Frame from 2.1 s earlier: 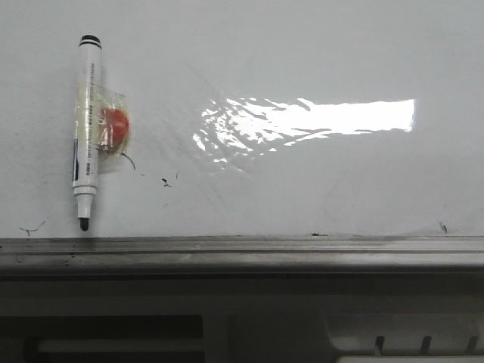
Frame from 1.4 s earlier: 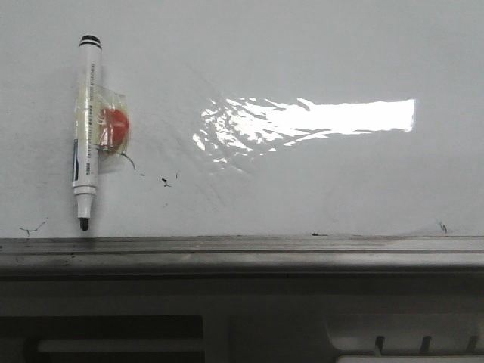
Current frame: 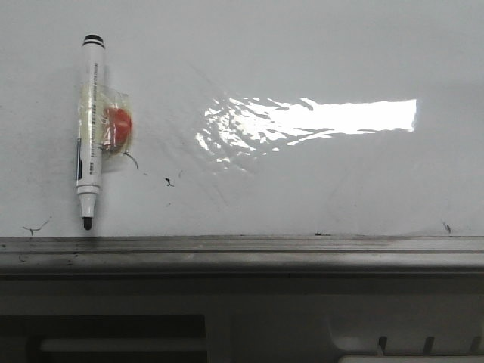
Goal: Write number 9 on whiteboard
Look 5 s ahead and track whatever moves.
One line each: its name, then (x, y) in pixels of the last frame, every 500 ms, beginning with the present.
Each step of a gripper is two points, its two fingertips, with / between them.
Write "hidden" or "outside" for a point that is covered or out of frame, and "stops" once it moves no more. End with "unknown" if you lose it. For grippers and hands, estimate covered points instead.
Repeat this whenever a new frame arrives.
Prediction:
white marker with taped red magnet: (92, 131) (95, 131) (99, 131) (118, 106) (144, 66) (151, 70) (263, 53) (417, 15) hidden (342, 1) (319, 10)
left black gripper: outside outside outside (124, 181)/(86, 112) (143, 177)/(131, 157) (138, 172)/(120, 151) (129, 165)/(102, 142) outside outside outside outside
right black gripper: outside outside outside outside outside (106, 8)/(148, 2) (226, 12)/(261, 4) (390, 5)/(420, 0) outside outside (306, 1)/(329, 1)

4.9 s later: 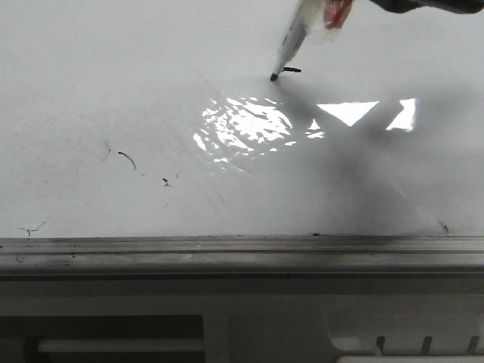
white marker with taped red magnet: (317, 3) (328, 15) (316, 0) (266, 0) (240, 11) (249, 38) (248, 34) (245, 26) (224, 93) (199, 139) (179, 107)
left black gripper: outside outside outside outside outside (256, 155)/(234, 130) (256, 145)/(237, 122) (256, 140)/(240, 119) (231, 214)/(216, 193) (202, 238)/(187, 219) (186, 164)/(185, 129)
right black gripper: (304, 0)/(327, 0) (310, 2)/(334, 4) outside outside outside (210, 5)/(246, 0) outside outside outside outside outside

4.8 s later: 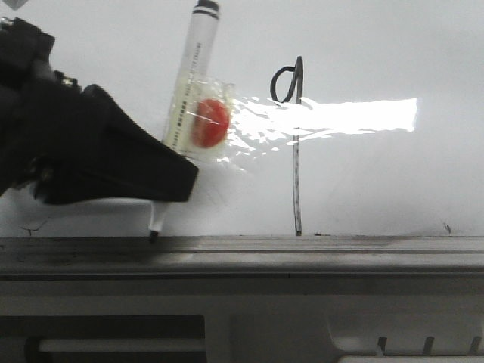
white marker with taped red magnet: (188, 120) (166, 88) (168, 94) (171, 101) (172, 104) stops
left black gripper: (192, 184)/(175, 166) (178, 135)/(198, 74) (171, 103)/(143, 76) (164, 71)/(88, 78) (160, 51)/(54, 79) outside outside outside outside outside outside

